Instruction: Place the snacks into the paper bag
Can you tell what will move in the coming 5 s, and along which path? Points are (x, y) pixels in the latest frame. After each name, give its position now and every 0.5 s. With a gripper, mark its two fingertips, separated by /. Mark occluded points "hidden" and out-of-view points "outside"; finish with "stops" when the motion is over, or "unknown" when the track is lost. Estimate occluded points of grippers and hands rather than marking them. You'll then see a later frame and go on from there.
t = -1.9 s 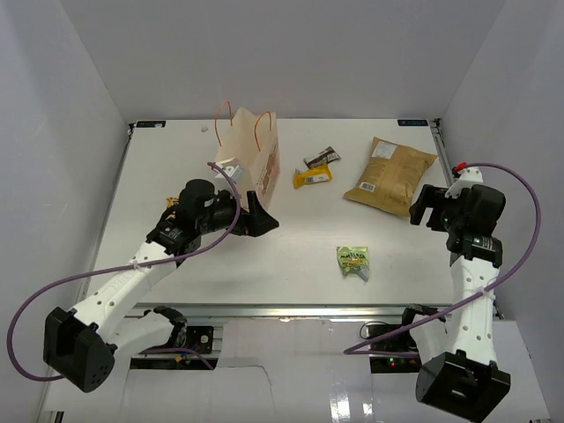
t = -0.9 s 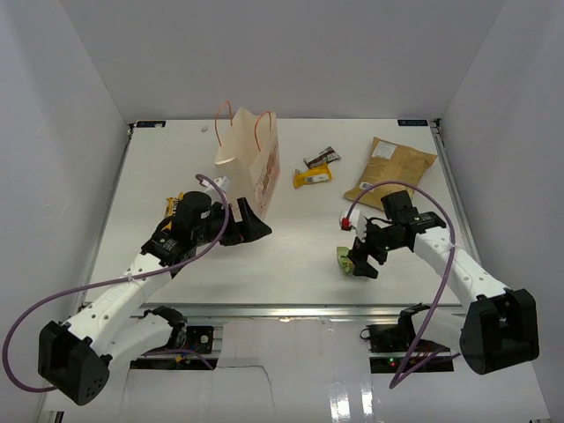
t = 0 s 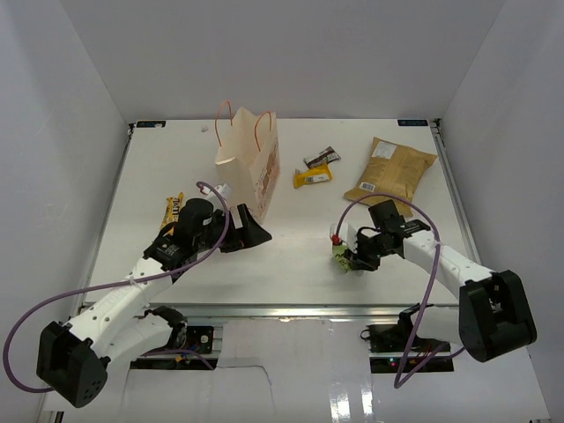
green snack packet: (346, 258) (299, 160) (262, 131) (231, 111) hidden hidden hidden hidden hidden hidden hidden
large brown snack pouch: (390, 176) (390, 176) (390, 176) (390, 176) (390, 176) (390, 176) (390, 176) (390, 176) (389, 176) (386, 179) (378, 172)
robot's left gripper: (249, 240)/(270, 236) (232, 239)/(255, 234) (218, 242)/(242, 234) (214, 245)/(239, 236) (214, 243)/(239, 235) (217, 243)/(241, 234) (231, 239)/(254, 232) (236, 240)/(258, 234) (239, 243)/(261, 237) (253, 234)/(273, 228) (299, 213)/(321, 205)
robot's right gripper: (352, 267)/(352, 262) (300, 173)/(301, 167) (229, 123)/(231, 117) (233, 126)/(237, 121) (233, 128)/(241, 117) (263, 117)/(274, 98) (372, 181)/(394, 176) (385, 199)/(409, 203) (389, 197)/(412, 197) (390, 197)/(392, 197) (382, 185)/(382, 185)

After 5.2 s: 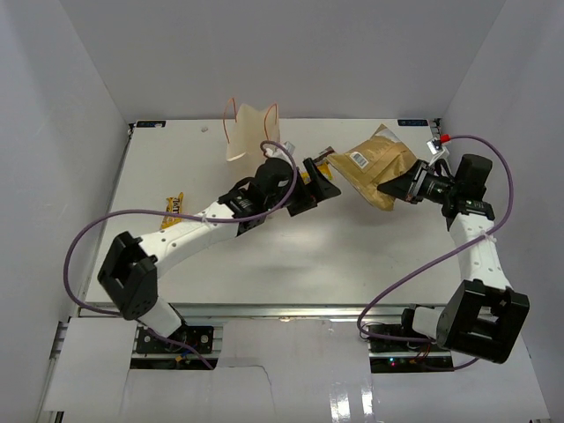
paper bag with orange handles: (254, 160) (254, 160) (254, 160) (254, 160) (254, 160) (254, 160) (254, 160) (255, 162) (256, 163) (258, 164) (266, 169)
large brown snack pouch: (375, 167) (374, 178) (375, 182) (367, 178) (347, 120) (256, 74) (234, 78) (249, 128) (252, 142) (250, 138) (254, 141)
robot's left gripper: (317, 203)/(339, 192) (342, 187)/(364, 176) (362, 178)/(362, 178) (352, 177)/(352, 177) (326, 122)/(326, 122) (242, 82)/(242, 83) (225, 101)/(226, 102) (241, 136)/(241, 136) (240, 143)/(240, 144) (236, 130)/(236, 129) (235, 138)/(239, 136)
robot's right gripper: (379, 186)/(379, 186) (374, 193)/(375, 193) (372, 197)/(374, 198) (368, 210)/(379, 202) (368, 220)/(378, 204) (365, 227)/(377, 212) (364, 228)/(375, 215) (364, 231)/(374, 218) stops

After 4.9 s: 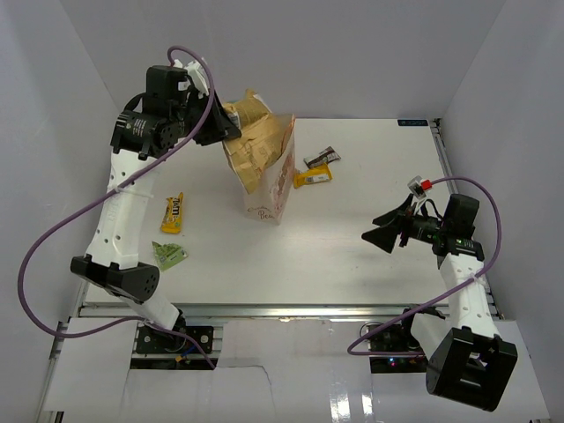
paper bag with orange handles: (266, 168) (265, 171) (264, 171) (264, 171) (264, 171) (264, 171) (262, 171) (264, 170) (265, 169) (263, 175) (261, 180)
large brown snack pouch: (254, 140) (258, 143) (258, 145) (256, 145) (256, 145) (256, 141) (256, 133) (264, 129) (269, 125) (267, 127) (263, 131)
robot's left gripper: (237, 134)/(240, 133) (229, 139)/(247, 132) (225, 131)/(249, 122) (186, 173)/(212, 167) (223, 177)/(248, 176) (233, 176)/(254, 175) (243, 168)/(248, 168) (253, 135)/(258, 135) (254, 140)/(259, 140) (249, 135)/(254, 135) (241, 134)/(246, 135)

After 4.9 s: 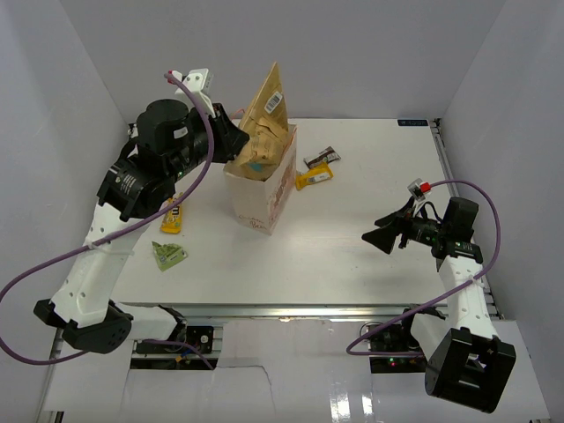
paper bag with orange handles: (261, 178) (261, 184) (256, 193) (255, 195) (251, 197) stops
large brown snack pouch: (264, 130) (262, 135) (259, 141) (258, 144) (250, 149) (249, 151) (246, 151) (245, 156) (252, 176) (257, 188) (256, 188)
robot's left gripper: (243, 135)/(248, 135) (240, 134)/(242, 135) (233, 133)/(236, 133) (234, 132)/(236, 133) (223, 144)/(225, 144) (222, 147)/(224, 147) (217, 149)/(219, 149) (216, 154)/(218, 154) (212, 155)/(231, 156) (182, 141)/(214, 136) (184, 230)/(211, 220)
robot's right gripper: (362, 234)/(374, 222) (362, 235)/(374, 222) (362, 235)/(373, 222) (362, 235)/(373, 221) (323, 147)/(337, 128) (280, 156)/(292, 135) (275, 153)/(279, 145) (275, 148)/(275, 147) (270, 154)/(280, 137) (327, 143)/(344, 125) (325, 177)/(347, 178)

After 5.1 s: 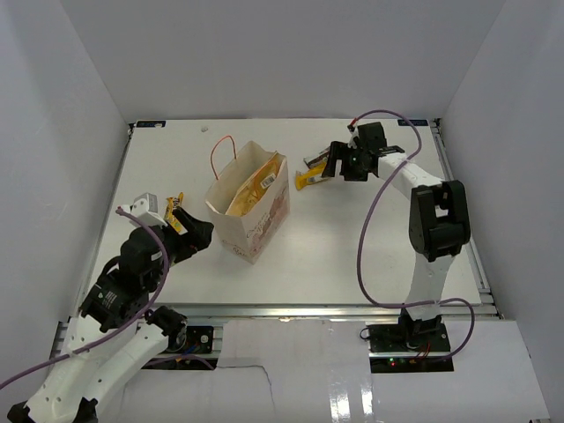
yellow snack packet with barcode: (314, 176) (313, 177) (314, 164) (314, 117) (250, 121) (253, 140) (253, 174) stops
robot's left gripper: (185, 235)/(211, 223) (191, 235)/(217, 222) (186, 235)/(210, 223) (176, 236)/(201, 227) (168, 240)/(193, 231) (170, 237)/(196, 228) (175, 224)/(203, 209) (152, 203)/(176, 187) (167, 207)/(185, 197) (171, 207)/(184, 202) (176, 193)/(177, 193)
robot's right gripper: (322, 176)/(344, 179) (317, 170)/(332, 173) (327, 172)/(327, 172) (328, 92)/(328, 92) (256, 107)/(256, 107) (258, 125)/(258, 125) (252, 147)/(256, 116) (332, 166)/(346, 140) (348, 230)/(360, 212) (351, 234)/(363, 217) (355, 231)/(368, 214)

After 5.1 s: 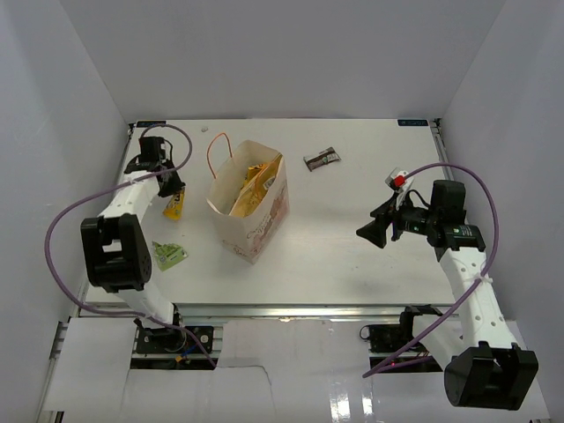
yellow M&M's packet: (175, 202) (178, 138) (244, 131) (250, 141) (243, 180) (231, 197) stops
green snack packet: (168, 256) (168, 256) (168, 256) (168, 256) (168, 256) (168, 256) (168, 255) (169, 253) (167, 176) (211, 121) (244, 147)
robot's left gripper: (176, 191)/(177, 190) (173, 128)/(174, 128) (240, 124)/(241, 125) (249, 134)/(250, 134) (239, 143)/(256, 142) (170, 186)/(186, 172) (166, 250)/(177, 229) (172, 253)/(174, 249) (164, 177)/(164, 177) (221, 127)/(221, 127) (246, 155)/(248, 155)

